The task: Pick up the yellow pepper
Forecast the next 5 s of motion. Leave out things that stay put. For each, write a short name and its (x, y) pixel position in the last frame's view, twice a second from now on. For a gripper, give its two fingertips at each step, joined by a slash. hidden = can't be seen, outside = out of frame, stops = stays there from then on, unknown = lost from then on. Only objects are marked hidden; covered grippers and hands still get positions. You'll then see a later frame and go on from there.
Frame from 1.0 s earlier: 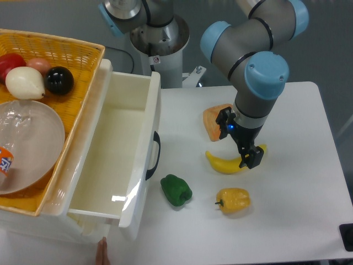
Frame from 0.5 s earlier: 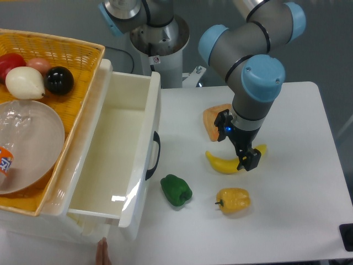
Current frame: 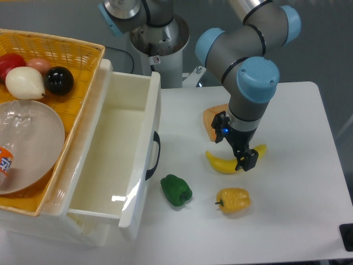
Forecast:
yellow bell pepper: (233, 200) (233, 200) (233, 200) (233, 200) (233, 200) (233, 200) (233, 200) (233, 200) (232, 199) (233, 192) (228, 162)
robot gripper: (238, 169)/(217, 141) (233, 166)/(211, 140) (231, 184)/(212, 156) (232, 198)/(216, 169) (234, 204)/(218, 175) (235, 209)/(219, 179) (237, 212)/(221, 183) (236, 212)/(221, 183) (235, 208)/(224, 187) (237, 201)/(225, 180) (233, 171)/(222, 151)

